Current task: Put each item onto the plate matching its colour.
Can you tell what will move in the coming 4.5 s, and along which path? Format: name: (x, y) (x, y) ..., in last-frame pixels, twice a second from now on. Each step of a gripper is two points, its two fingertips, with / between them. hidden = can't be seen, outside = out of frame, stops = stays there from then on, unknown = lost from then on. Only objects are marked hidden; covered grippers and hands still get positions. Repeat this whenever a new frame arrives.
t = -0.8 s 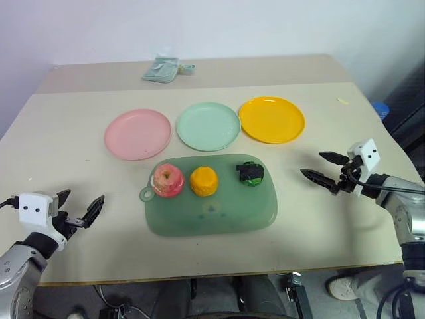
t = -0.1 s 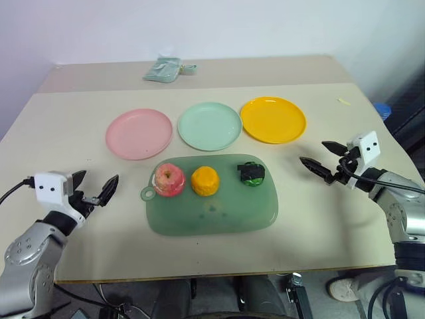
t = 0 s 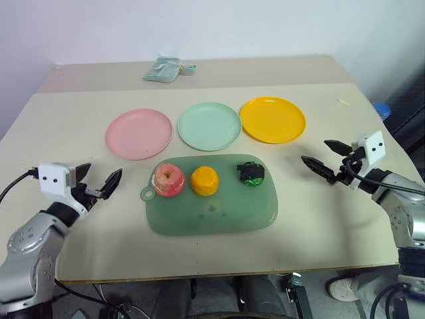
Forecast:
red apple: (169, 180) (169, 180) (145, 152) (126, 133) (127, 135) (128, 136) (123, 137) stops
orange fruit: (205, 181) (205, 181) (205, 181) (205, 180) (205, 177) (206, 166) (248, 133) (265, 123) (266, 122) (265, 120)
green toy watermelon with black tape: (251, 173) (251, 173) (251, 173) (251, 173) (251, 173) (251, 173) (248, 173) (241, 165) (221, 144) (209, 131)
left gripper: (91, 163)/(122, 168) (153, 159)/(172, 181) (134, 139)/(156, 154) (122, 136)/(145, 147) (137, 164)/(157, 184) (153, 187)/(171, 215) (165, 187)/(183, 215) (158, 182)/(179, 209) (136, 174)/(161, 195) (121, 170)/(149, 187)
right gripper: (323, 141)/(301, 156) (280, 168)/(266, 194) (269, 172)/(256, 201) (254, 170)/(240, 198) (232, 168)/(217, 192) (216, 158)/(199, 178) (251, 122)/(232, 136) (249, 115)/(231, 134) (225, 116)/(208, 131) (212, 114)/(197, 124)

